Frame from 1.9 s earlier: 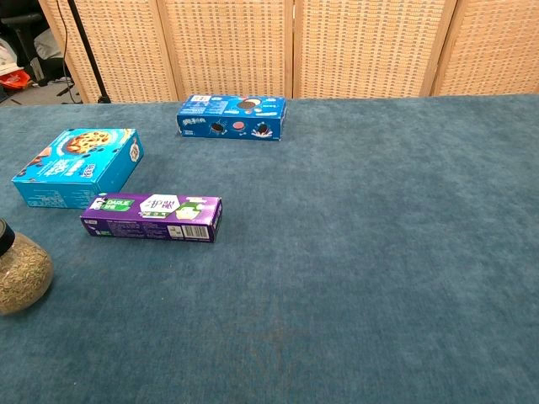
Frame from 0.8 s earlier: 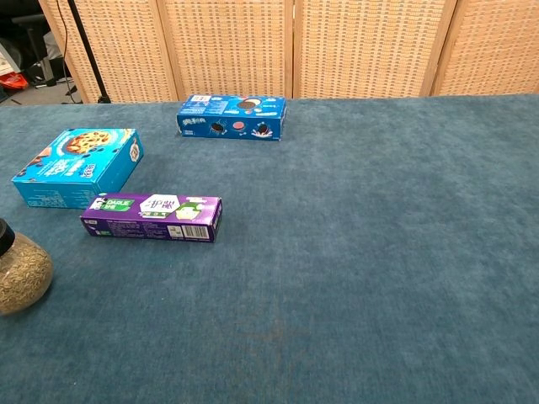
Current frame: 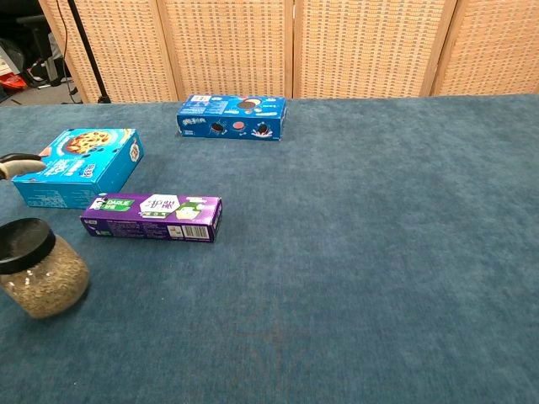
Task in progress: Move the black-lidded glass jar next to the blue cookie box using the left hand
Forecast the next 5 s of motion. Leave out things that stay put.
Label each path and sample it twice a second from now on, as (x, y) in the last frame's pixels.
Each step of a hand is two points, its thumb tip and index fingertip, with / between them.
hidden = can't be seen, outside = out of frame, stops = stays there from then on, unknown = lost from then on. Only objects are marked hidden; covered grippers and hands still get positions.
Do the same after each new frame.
black-lidded glass jar: (40, 268) (97, 282) (134, 296) (143, 302) (143, 302) (143, 302) (187, 283) (236, 281) (260, 280) (271, 281) (273, 281)
five-fingered robot hand: (0, 258)/(45, 166) (59, 265)/(111, 157) (99, 265)/(153, 152) (63, 273)/(125, 153) (35, 311)/(108, 183) (95, 317)/(170, 204) (156, 283)/(233, 179) (207, 269)/(288, 175) (232, 258)/(313, 166) (240, 251)/(314, 155) (193, 205)/(271, 114)

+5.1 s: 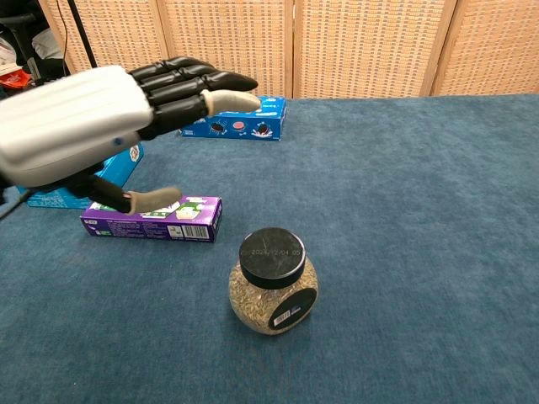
black-lidded glass jar: (273, 281) (273, 281) (273, 281) (273, 281) (292, 251) (297, 220) (285, 181) (281, 167) (260, 154) (231, 147) (190, 141)
five-fingered robot hand: (180, 194)/(260, 104) (126, 258)/(246, 246) (177, 312)/(243, 332) (220, 302)/(260, 343) (256, 262)/(284, 293) (265, 227)/(296, 249) (259, 184)/(294, 192) (258, 172)/(298, 178) (239, 160)/(280, 165) (213, 156)/(253, 161) (174, 153)/(215, 155)

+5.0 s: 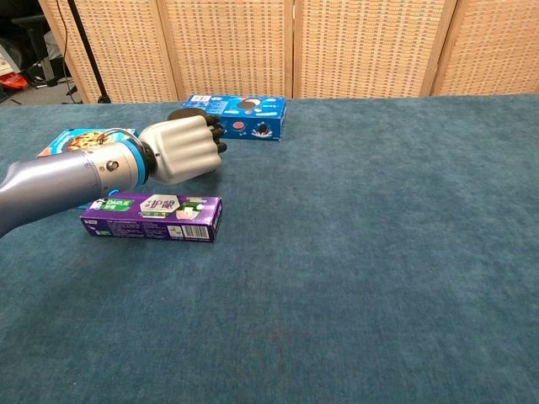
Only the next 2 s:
five-fingered robot hand: (174, 153)/(215, 155) (177, 146)/(213, 146) (229, 111)/(267, 94) (179, 81)/(240, 0) outside

